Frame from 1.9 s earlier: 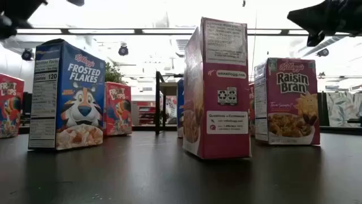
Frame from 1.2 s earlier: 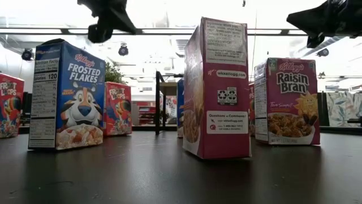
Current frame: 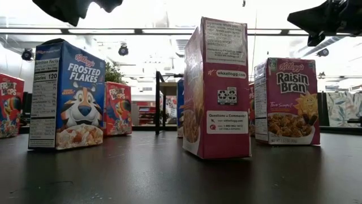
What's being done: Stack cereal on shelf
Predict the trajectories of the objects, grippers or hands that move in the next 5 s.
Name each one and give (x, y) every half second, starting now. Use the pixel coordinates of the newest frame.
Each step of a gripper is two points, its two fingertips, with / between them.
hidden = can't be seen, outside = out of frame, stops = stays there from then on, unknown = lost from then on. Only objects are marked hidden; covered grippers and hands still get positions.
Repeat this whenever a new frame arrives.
blue Frosted Flakes box: (68, 95) (68, 95) (109, 64) (150, 33) (191, 2) (190, 40) (187, 59) (185, 63) (189, 66) (192, 68) (192, 68)
left gripper: (75, 25)/(109, 12) (75, 50)/(100, 48) outside outside outside (183, 44)/(188, 41) (183, 49)/(187, 46) (182, 54)/(186, 51) (185, 54)/(191, 52) (187, 50)/(197, 48) (192, 39)/(201, 37)
right gripper: (287, 20)/(290, 15) (287, 20)/(290, 15) (287, 20)/(290, 15) (287, 20)/(290, 15) (287, 20)/(290, 15) (286, 27)/(289, 22) (286, 31)/(288, 27) (286, 32)/(288, 28) (286, 31)/(288, 26) stops

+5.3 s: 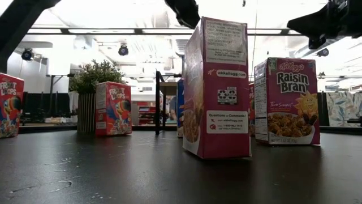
left gripper: (195, 32)/(204, 29) (190, 39)/(198, 37) (185, 47)/(192, 46) (185, 48)/(193, 47) (189, 46)/(199, 45) (185, 52)/(195, 50) (184, 53)/(191, 51) (184, 51)/(190, 49) (184, 47)/(190, 46) (188, 46)/(194, 44) (192, 45)/(197, 43)

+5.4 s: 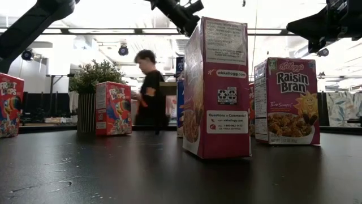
left gripper: (195, 44)/(200, 42) (192, 55)/(196, 53) (189, 60)/(193, 58) (190, 44)/(195, 42) (189, 31)/(194, 29) (166, 40)/(170, 39) (128, 57)/(132, 57) (110, 80)/(118, 79) (109, 86)/(120, 84) (108, 86)/(120, 84) (106, 90)/(120, 90)

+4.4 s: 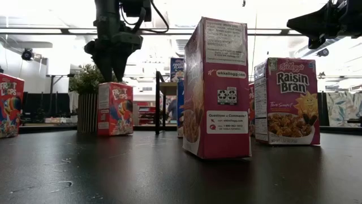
red Froot Loops box: (115, 109) (115, 109) (115, 109) (143, 65) (193, 39) hidden hidden hidden hidden hidden hidden
left gripper: (108, 84)/(120, 82) (106, 90)/(120, 90) (109, 91)/(118, 91) (132, 45)/(140, 45) (183, 29)/(189, 28) (193, 46)/(199, 45) (199, 49)/(204, 47) (198, 56)/(206, 53) (191, 38)/(197, 36) (183, 21)/(188, 19) (176, 7)/(179, 5)
right gripper: (286, 25)/(288, 20) (286, 27)/(288, 22) (286, 27)/(288, 22) (286, 27)/(288, 22) (286, 27)/(288, 22) (286, 29)/(288, 24) (286, 29)/(288, 24) (286, 29)/(288, 24) (282, 25)/(284, 20) (278, 21)/(280, 15) (271, 18)/(273, 13)

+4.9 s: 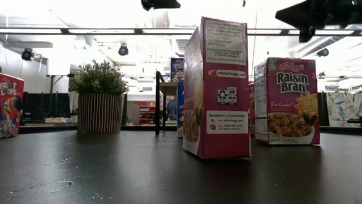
left gripper: (178, 7)/(181, 6) (168, 7)/(172, 4) (158, 8)/(162, 2) (150, 8)/(155, 1) stops
right gripper: (275, 17)/(277, 12) (255, 22)/(258, 18) (235, 26)/(239, 25) (218, 31)/(223, 31) (214, 36)/(220, 36) (214, 43)/(220, 43) (213, 49)/(222, 49) (213, 50)/(223, 50) (214, 52)/(223, 52) (213, 53)/(222, 54) (212, 55)/(221, 56)

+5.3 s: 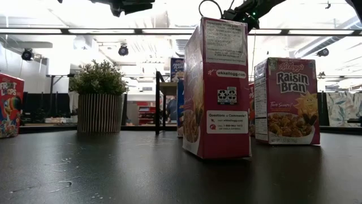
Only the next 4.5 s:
left gripper: (151, 7)/(155, 1) (152, 9)/(156, 2) (154, 12)/(158, 4) (157, 17)/(161, 9) (159, 20)/(163, 11) stops
right gripper: (212, 56)/(221, 57) (212, 55)/(221, 56) (214, 53)/(223, 54) (215, 52)/(224, 53) (217, 51)/(226, 52) (218, 50)/(227, 51) (218, 42)/(228, 44) (229, 46)/(239, 47) (246, 60)/(257, 60) (252, 76)/(268, 76)

